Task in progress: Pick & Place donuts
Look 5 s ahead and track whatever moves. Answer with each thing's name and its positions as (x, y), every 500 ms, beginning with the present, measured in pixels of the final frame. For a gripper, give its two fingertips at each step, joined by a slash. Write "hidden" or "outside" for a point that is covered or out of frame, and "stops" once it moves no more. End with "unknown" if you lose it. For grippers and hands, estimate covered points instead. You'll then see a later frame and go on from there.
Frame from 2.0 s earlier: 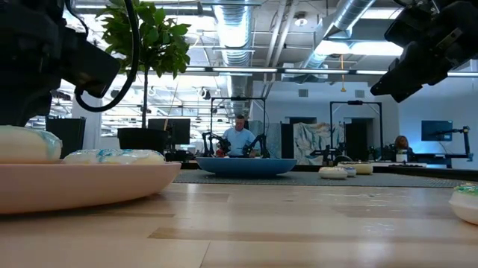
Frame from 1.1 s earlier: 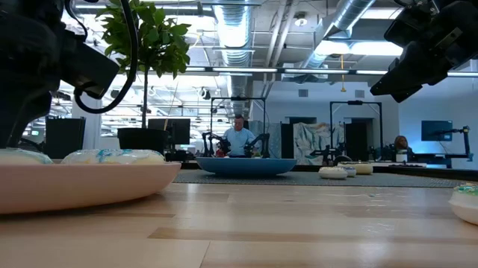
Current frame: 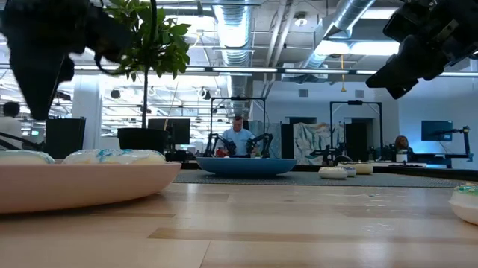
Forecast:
small cream donut: (332, 173) (332, 173) (332, 173) (332, 173) (332, 173) (332, 173) (333, 173) (333, 172) (324, 161) (284, 123) hidden
robot's left gripper: (41, 120)/(41, 107) (97, 74)/(102, 62) (94, 81)/(93, 80) (102, 93)/(102, 93) (112, 94)/(112, 94) (117, 90)/(117, 90) (117, 89)/(117, 89) (118, 88)/(118, 88) (120, 86)/(120, 86) stops
robot's right gripper: (367, 85)/(367, 85) (367, 85)/(367, 85) (353, 76)/(353, 76) (307, 58)/(307, 58) (337, 118)/(341, 119) (325, 152)/(348, 150) (320, 175)/(344, 171) (322, 174)/(341, 173) (324, 165)/(338, 165) (266, 122)/(279, 129) (269, 161)/(283, 163)

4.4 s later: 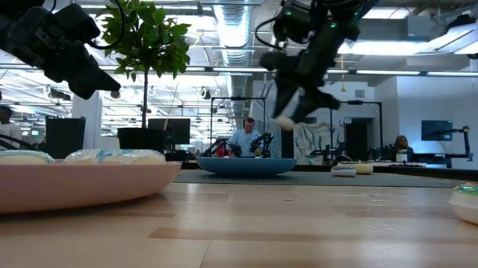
robot's left gripper: (120, 85)/(120, 85) (121, 83)/(121, 83) (121, 83)/(121, 83) (120, 83)/(120, 83) (123, 70)/(123, 70) (129, 74)/(129, 74) (117, 90)/(117, 90) (76, 118)/(76, 117) (55, 138)/(75, 136) (54, 142)/(97, 139) (63, 148)/(116, 137)
robot's right gripper: (275, 120)/(287, 127) (269, 160)/(282, 161) (266, 161)/(285, 162) (264, 118)/(280, 126) (350, 107)/(350, 107) (379, 108)/(379, 108) (403, 110)/(403, 110) (402, 109)/(402, 109) (402, 108)/(401, 108) (403, 109)/(403, 109) (407, 114)/(407, 114)

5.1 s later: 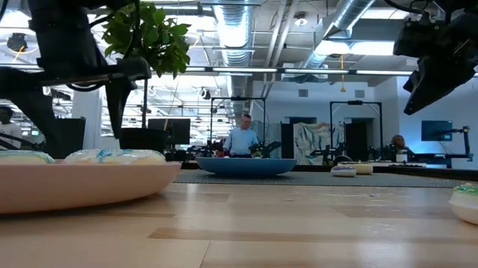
robot's left gripper: (59, 147)/(113, 139) (27, 147)/(88, 151) (20, 167)/(84, 168) (14, 171)/(80, 172) (12, 183)/(79, 182) (12, 184)/(78, 183) (21, 184)/(74, 183) (24, 184)/(72, 183) (55, 178)/(95, 176) (141, 143)/(165, 140) (229, 125)/(244, 119)
robot's right gripper: (408, 114)/(408, 114) (408, 114)/(408, 114) (408, 114)/(408, 114) (408, 114)/(408, 114) (408, 114)/(408, 114) (408, 114)/(408, 114) (408, 114)/(408, 114) (408, 114)/(408, 114) (408, 114)/(408, 114) (403, 114)/(403, 114) (393, 116)/(393, 116)

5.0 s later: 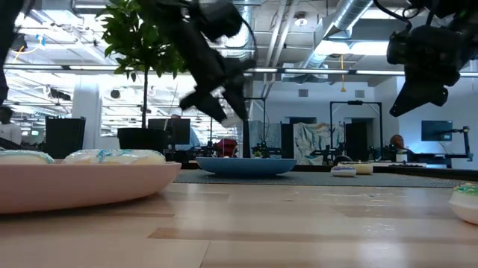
small white donut: (232, 121) (238, 151) (237, 156) hidden hidden hidden hidden hidden hidden hidden hidden
robot's left gripper: (229, 125)/(244, 119) (229, 162)/(249, 159) (228, 161)/(249, 159) (230, 176)/(252, 173) (233, 172)/(256, 170) (228, 166)/(260, 163) (225, 126)/(255, 128) (207, 108)/(219, 112) (159, 111)/(159, 111) (71, 98)/(71, 98) (68, 94)/(68, 94)
robot's right gripper: (393, 116)/(393, 116) (396, 117)/(396, 117) (402, 122)/(402, 122) (402, 121)/(402, 121) (402, 121)/(402, 121) (402, 121)/(402, 121) (404, 122)/(404, 122) (403, 121)/(403, 121) (364, 93)/(364, 93) (402, 109)/(402, 109) outside

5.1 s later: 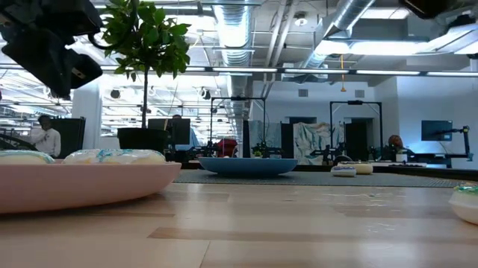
small donut with green icing: (474, 204) (472, 203) (471, 202) (428, 181) (324, 131) (243, 95) (251, 117) (259, 140) hidden hidden hidden
robot's left gripper: (67, 95)/(67, 95) (69, 94)/(69, 94) (70, 95)/(70, 95) (70, 95)/(70, 95) (77, 92)/(77, 92) (89, 93)/(89, 93) (111, 91)/(111, 91) stops
robot's right gripper: outside (475, 161)/outside outside outside (288, 106)/(300, 112) (236, 94)/(243, 99) (260, 138)/(264, 139) (263, 151)/(268, 151) (258, 150)/(266, 150) (259, 142)/(267, 143) (270, 100)/(277, 104)

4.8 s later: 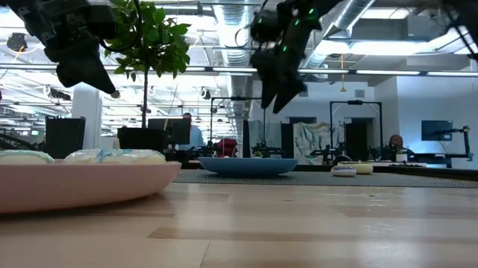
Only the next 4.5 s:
large donut with blue icing: hidden hidden hidden hidden hidden hidden hidden (112, 34) (34, 74) (41, 137)
robot's left gripper: (114, 91)/(114, 91) (99, 105)/(101, 99) (100, 116)/(110, 105) (101, 153)/(118, 154) (113, 174)/(131, 175) (114, 175)/(126, 176) (135, 131)/(139, 130) (116, 64)/(122, 57) (38, 117)/(47, 110) (46, 159)/(53, 160)
robot's right gripper: (263, 109)/(273, 114) (308, 89)/(308, 90) (405, 87)/(405, 87) (400, 93)/(400, 93) (416, 93)/(416, 93) (412, 91)/(412, 91) (395, 110)/(395, 110) outside outside outside

